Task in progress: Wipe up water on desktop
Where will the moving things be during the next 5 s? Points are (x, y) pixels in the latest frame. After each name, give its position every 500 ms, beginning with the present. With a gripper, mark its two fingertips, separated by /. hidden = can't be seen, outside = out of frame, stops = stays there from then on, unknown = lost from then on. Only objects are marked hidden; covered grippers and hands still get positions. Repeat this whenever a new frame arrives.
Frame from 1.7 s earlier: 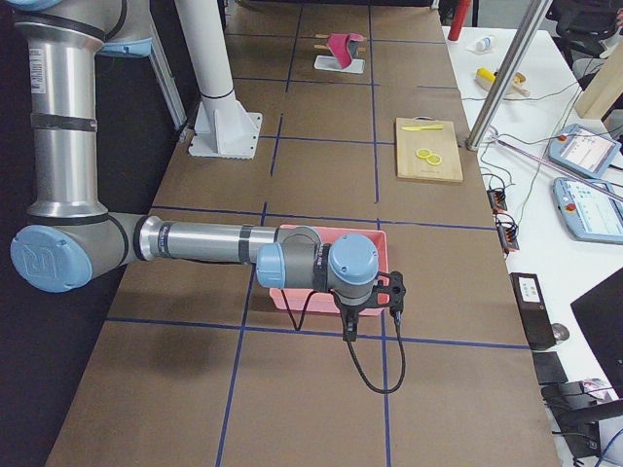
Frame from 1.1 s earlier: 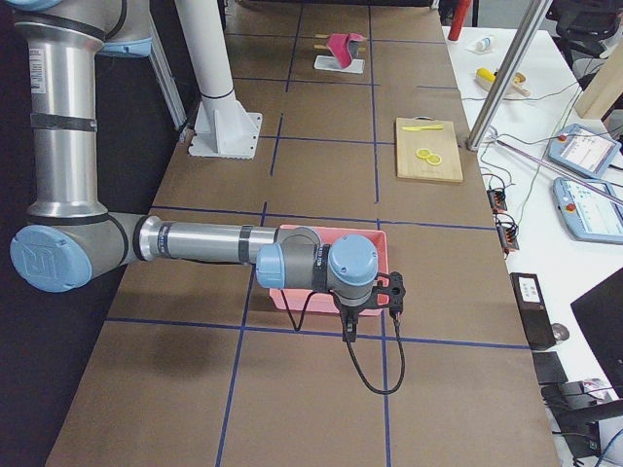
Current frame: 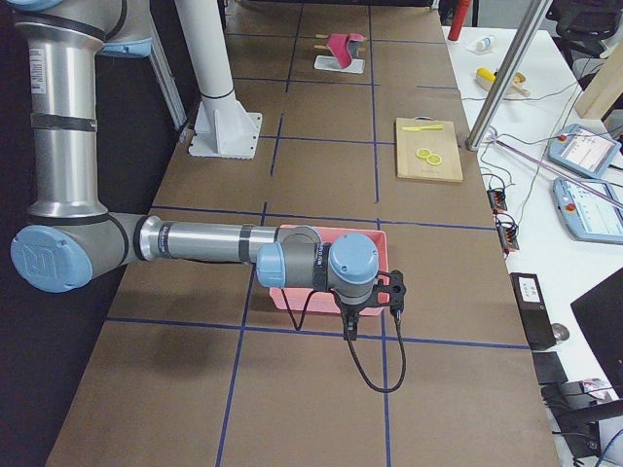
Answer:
pink cloth: (344, 49) (344, 49) (344, 49) (344, 49) (344, 49) (344, 49) (344, 48) (345, 47) (345, 46) (348, 41) (354, 30)
robot's left gripper: (357, 0)/(355, 5) (355, 16)/(353, 20) (354, 24)/(352, 28) (351, 32)/(350, 36) (351, 34)/(350, 38) (352, 36)/(351, 40) (352, 38)/(351, 40) (352, 37)/(351, 39) (352, 37)/(352, 39) (355, 33)/(355, 33) (360, 18)/(360, 19)
robot's right gripper: (352, 294)/(350, 330) (352, 294)/(350, 330) (352, 293)/(350, 329) (352, 294)/(350, 330) (352, 294)/(350, 330) (352, 294)/(350, 330) (352, 293)/(351, 330) (352, 292)/(351, 328) (352, 292)/(351, 328) (352, 292)/(351, 328) (356, 283)/(357, 318)

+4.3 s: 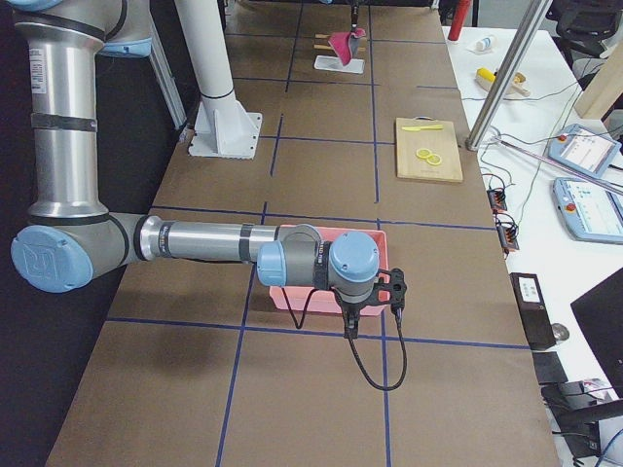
pink cloth: (346, 45) (352, 34) (359, 33) (367, 38) (375, 44) (373, 53) (363, 66) (351, 76) (341, 84) (334, 89) (333, 91)
robot's left gripper: (354, 36)/(354, 36) (358, 24)/(358, 24) (370, 4)/(371, 4) (382, 0)/(383, 0) (383, 22)/(384, 22) (379, 41)/(379, 41) (370, 51)/(370, 51) (356, 64)/(356, 64) (345, 73)/(345, 73) (340, 74)/(341, 74) (338, 75)/(339, 75)
robot's right gripper: (352, 292)/(351, 328) (353, 289)/(353, 325) (368, 252)/(373, 285) (380, 202)/(393, 229) (391, 133)/(402, 156) (360, 93)/(373, 112) (335, 80)/(349, 96) (328, 80)/(342, 95) (326, 80)/(340, 95) stops

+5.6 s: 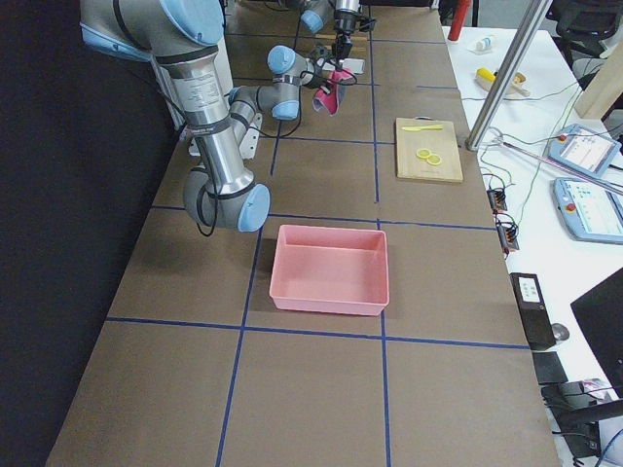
pink cloth: (331, 92) (332, 92) (331, 92) (328, 95) (322, 111) (317, 128) (316, 144) (314, 161) (318, 178) (347, 197) (354, 202)
robot's left gripper: (338, 75)/(338, 75) (336, 73)/(341, 73) (338, 68)/(347, 67) (355, 48)/(366, 46) (377, 25)/(389, 22) (383, 4)/(388, 11) (366, 2)/(368, 13) (360, 3)/(360, 15) (357, 3)/(358, 14) outside/(354, 11) outside/(352, 9)
robot's right gripper: (331, 87)/(332, 88) (331, 87)/(331, 87) (331, 86)/(331, 86) (326, 88)/(326, 88) (314, 107)/(314, 107) (317, 121)/(318, 121) (311, 138)/(311, 138) (307, 155)/(307, 155) (321, 176)/(321, 177) (355, 199)/(355, 199) (359, 205)/(359, 206)

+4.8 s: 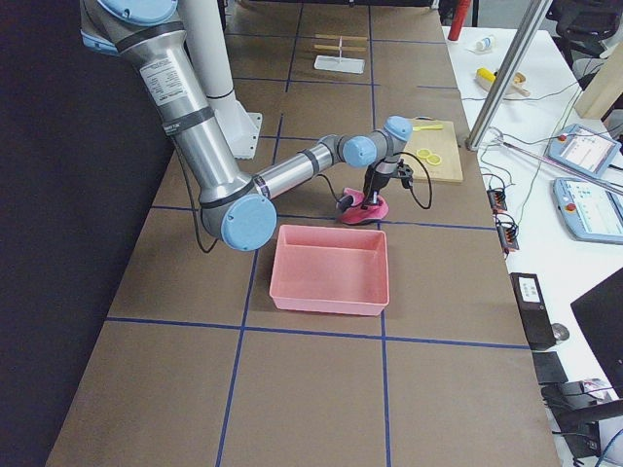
pink cloth: (362, 207) (345, 196) (330, 186) (316, 176) (316, 175) (340, 188) (348, 188) (350, 181) (348, 196) (344, 237) (343, 260)
robot's right gripper: (363, 208)/(363, 208) (345, 195)/(345, 195) (306, 170)/(306, 171) (289, 161)/(289, 162) (313, 175)/(313, 175) (336, 187)/(336, 188) (361, 181)/(361, 181) (359, 160)/(359, 160) (339, 202)/(339, 203) (339, 239)/(339, 240) (344, 233)/(346, 240)

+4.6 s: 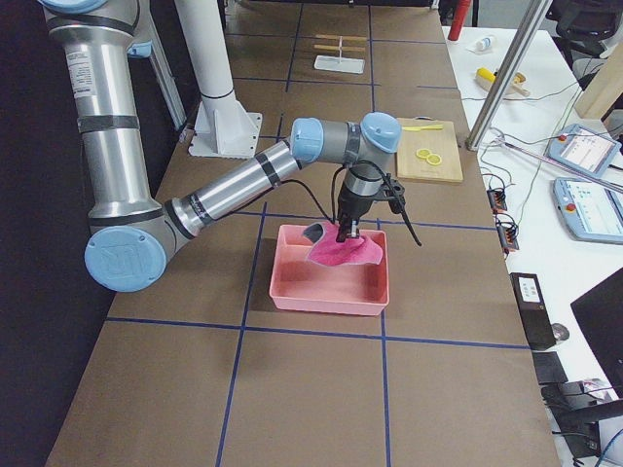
pink cloth: (343, 246) (343, 264) (344, 275) stops
robot's left gripper: outside/(352, 10) (352, 0)/(352, 10) (351, 0)/(351, 11) outside/(349, 6) outside/(347, 1) outside stops
robot's right gripper: (340, 240)/(340, 241) (344, 231)/(347, 241) (340, 220)/(347, 248) (348, 243)/(350, 276) (352, 262)/(353, 298) (351, 268)/(351, 303) (349, 276)/(349, 311) (348, 289)/(346, 325) (348, 299)/(344, 336) (340, 310)/(336, 348) (340, 312)/(335, 350)

